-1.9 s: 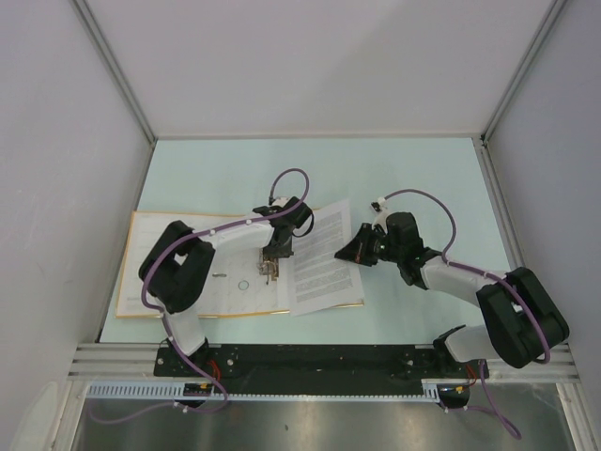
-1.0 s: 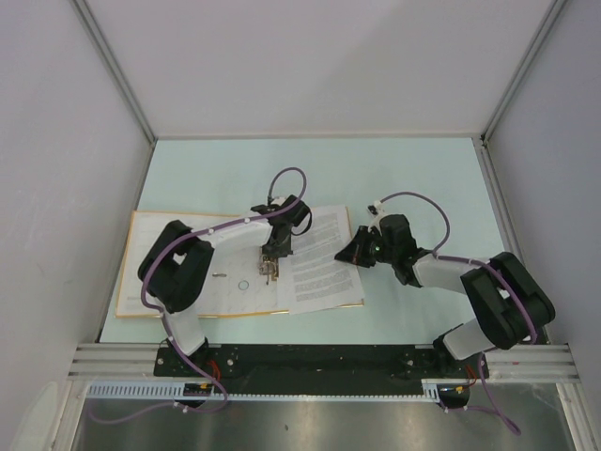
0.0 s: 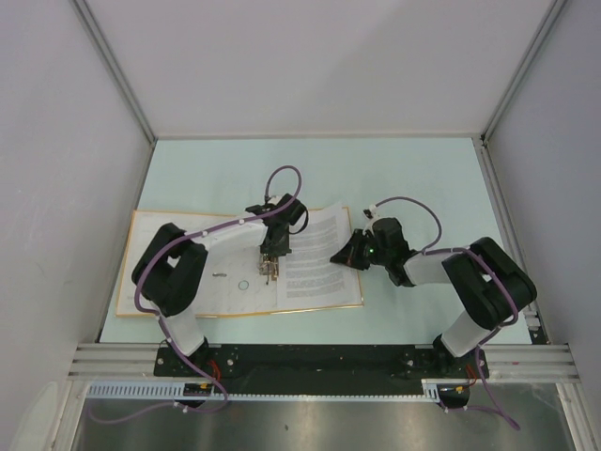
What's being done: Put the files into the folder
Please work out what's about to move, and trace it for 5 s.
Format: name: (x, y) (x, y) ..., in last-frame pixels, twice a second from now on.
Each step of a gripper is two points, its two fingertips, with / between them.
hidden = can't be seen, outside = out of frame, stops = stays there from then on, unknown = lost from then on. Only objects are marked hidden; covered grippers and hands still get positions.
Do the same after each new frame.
robot's left gripper: (275, 254)/(277, 254) (275, 254)/(277, 254) (275, 254)/(277, 254) (275, 255)/(277, 255) (272, 255)/(280, 255) (270, 250)/(289, 249) (262, 228)/(284, 228) (241, 252)/(263, 251) (250, 266)/(264, 265) stops
robot's right gripper: (331, 259)/(331, 259) (329, 259)/(329, 259) (326, 261)/(326, 261) (325, 261)/(325, 261) (325, 261)/(325, 261) (325, 263)/(330, 265) (336, 249)/(358, 249) (293, 242)/(296, 242) (270, 253)/(271, 253) (275, 252)/(276, 252) (276, 254)/(278, 254)

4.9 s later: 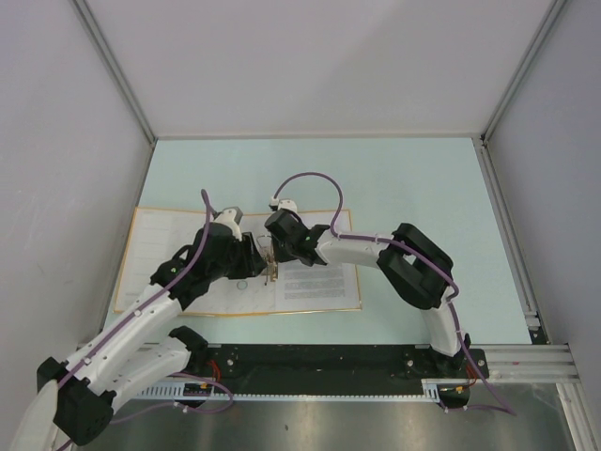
printed paper sheets: (316, 261) (316, 259) (305, 249) (293, 245) (292, 244) (292, 243) (294, 245) (294, 245) (294, 245) (297, 244) (328, 241)
yellow lever arch folder: (239, 262) (238, 262) (229, 261) (216, 261) (215, 261) (215, 261) (217, 262) (218, 262) (218, 263) (220, 271) (250, 267)
robot's left gripper: (252, 264)/(265, 263) (252, 264)/(265, 263) (253, 264)/(267, 262) (239, 268)/(255, 261) (223, 259)/(244, 245) (217, 256)/(237, 240) (213, 255)/(234, 242) (239, 238)/(258, 241) (246, 248)/(260, 255) (247, 256)/(252, 259) (283, 255)/(285, 258)
robot's right gripper: (276, 254)/(278, 254) (276, 254)/(276, 254) (268, 251)/(268, 251) (254, 250)/(254, 250) (254, 253)/(254, 253) (253, 252)/(253, 252) (257, 252)/(265, 249) (306, 235)/(325, 233) (336, 238)/(354, 237) (341, 242)/(358, 242) (350, 244)/(368, 245)

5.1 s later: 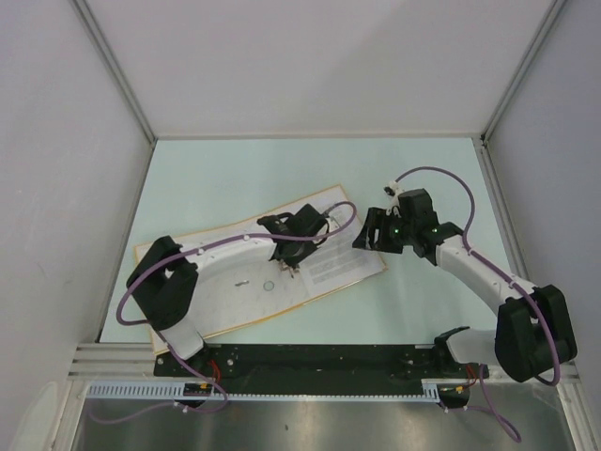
printed paper sheets: (335, 241) (345, 236) (345, 236) (345, 236) (345, 235) (350, 225) (360, 203) (324, 193) hidden hidden hidden
yellow lever arch folder: (256, 266) (268, 258) (269, 257) (269, 257) (269, 257) (278, 241) (298, 202) (286, 185) (302, 197) (310, 198) (317, 197)
robot's left gripper: (290, 254)/(292, 256) (292, 224)/(311, 250) (183, 246)/(211, 227) (149, 234)/(170, 203) (140, 227)/(161, 196) (151, 202)/(172, 174) (164, 198)/(188, 175) (149, 191)/(174, 170) (205, 203)/(229, 188) (229, 223)/(252, 209) (237, 226)/(259, 213)
robot's right gripper: (354, 244)/(372, 247) (366, 255)/(379, 260) (323, 276)/(346, 266) (267, 330)/(272, 298) (225, 317)/(229, 298) (231, 304)/(231, 301) (246, 230)/(248, 228) (263, 206)/(265, 206) (319, 225)/(320, 226) (334, 223)/(334, 224) (342, 223)/(342, 224)

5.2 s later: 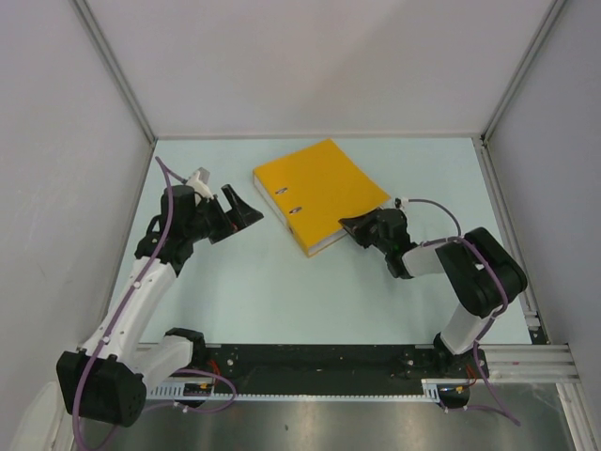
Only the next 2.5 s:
yellow lever arch folder: (320, 196) (323, 199) (323, 198) (330, 187) (340, 177) (347, 173)
robot's left gripper: (239, 227)/(261, 215) (239, 227)/(261, 215) (232, 225)/(256, 215) (229, 237)/(253, 226) (235, 236)/(258, 226) (263, 195)/(287, 193)
robot's right gripper: (344, 222)/(345, 223) (344, 232)/(362, 241) (300, 266)/(325, 250) (305, 241)/(326, 222) (344, 210)/(366, 194) (362, 160)/(402, 154)

